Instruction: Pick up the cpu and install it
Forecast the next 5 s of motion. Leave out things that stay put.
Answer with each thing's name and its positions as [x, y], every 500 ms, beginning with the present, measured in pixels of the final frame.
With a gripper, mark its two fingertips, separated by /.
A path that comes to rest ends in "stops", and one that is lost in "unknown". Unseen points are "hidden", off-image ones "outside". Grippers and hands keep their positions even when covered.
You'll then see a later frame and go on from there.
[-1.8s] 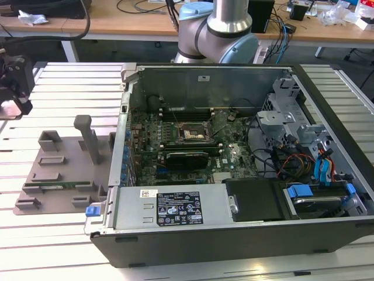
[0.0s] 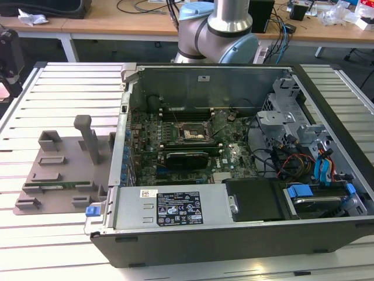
square silver CPU: [0, 92] [0, 89] [0, 86] hidden hidden hidden hidden hidden hidden [0, 82] [0, 84]
gripper: [20, 97]/outside [17, 93]/outside [14, 88]/outside [11, 83]/outside [9, 79]/outside [9, 78]/outside [14, 80]/outside [17, 82]/outside [18, 83]/outside [21, 86]/outside [23, 89]/outside

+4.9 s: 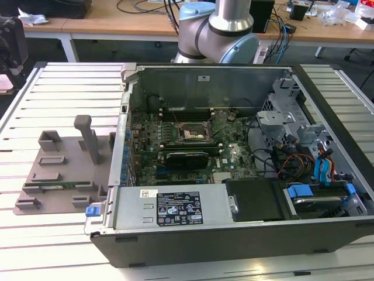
square silver CPU: [0, 84] [0, 85] [2, 87] [8, 89] [15, 90] [27, 90] [36, 90] [43, 90] [49, 90] [54, 90] [60, 90]
gripper: [23, 88]/outside [24, 90]/outside [26, 91]/outside [30, 94]/[2, 95] [38, 94]/[10, 95] [50, 94]/[23, 95] [59, 94]/[31, 95] [64, 94]/[36, 95] [71, 94]/[44, 95] [76, 94]/[50, 95] [81, 94]/[55, 95]

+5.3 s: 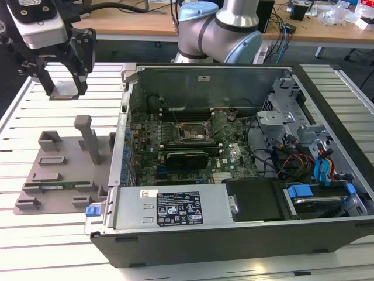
square silver CPU: [64, 90] [70, 90] [76, 90] [80, 90] [84, 91] [88, 91] [90, 91] [92, 91] [95, 91] [97, 91] [99, 91]
gripper: [84, 94]/[58, 95] [90, 94]/[64, 95] [95, 94]/[68, 95] [99, 94]/[72, 95] [103, 94]/[77, 95] [106, 94]/[80, 95] [108, 95]/[82, 95] [111, 95]/[85, 95] [114, 95]/[87, 96] [115, 95]/[89, 96] [117, 95]/[91, 96]

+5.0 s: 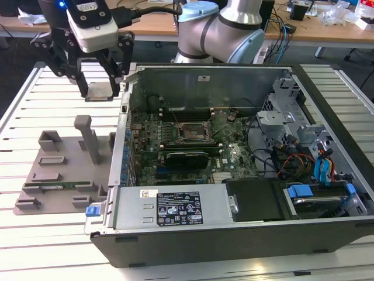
square silver CPU: [99, 91] [101, 92] [102, 92] [104, 92] [106, 93] [110, 93] [116, 94] [119, 95] [121, 95] [124, 96] [127, 96]
gripper: [117, 95]/[91, 96] [119, 96]/[93, 96] [121, 96]/[95, 97] [122, 96]/[97, 97] [124, 96]/[98, 97] [125, 96]/[99, 97] [133, 98]/[107, 99] [135, 99]/[110, 99] [137, 99]/[112, 100] [138, 99]/[113, 100] [140, 100]/[115, 100]

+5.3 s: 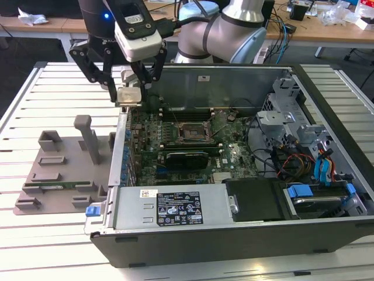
square silver CPU: [129, 97] [132, 97] [135, 97] [138, 97] [142, 98] [145, 98] [146, 98] [149, 99] [152, 99] [157, 100] [162, 100]
gripper: [143, 100]/[118, 101] [146, 100]/[121, 101] [150, 101]/[125, 101] [153, 101]/[128, 101] [156, 101]/[132, 102] [159, 101]/[134, 102] [161, 101]/[136, 102] [163, 102]/[139, 102] [165, 102]/[141, 103] [169, 103]/[145, 104] [175, 104]/[151, 104]

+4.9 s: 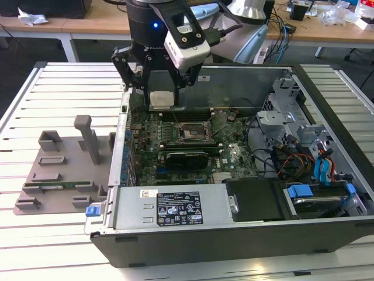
square silver CPU: [161, 100] [165, 101] [171, 102] [177, 103] [182, 103] [189, 103] [191, 105] [194, 107] [197, 108] [200, 110] [203, 112]
gripper: [175, 104]/[150, 104] [179, 104]/[155, 105] [182, 105]/[158, 106] [189, 106]/[166, 107] [194, 105]/[171, 106] [200, 106]/[178, 107] [202, 107]/[180, 108] [205, 109]/[183, 110] [208, 111]/[187, 112] [211, 113]/[189, 113] [213, 115]/[192, 115]

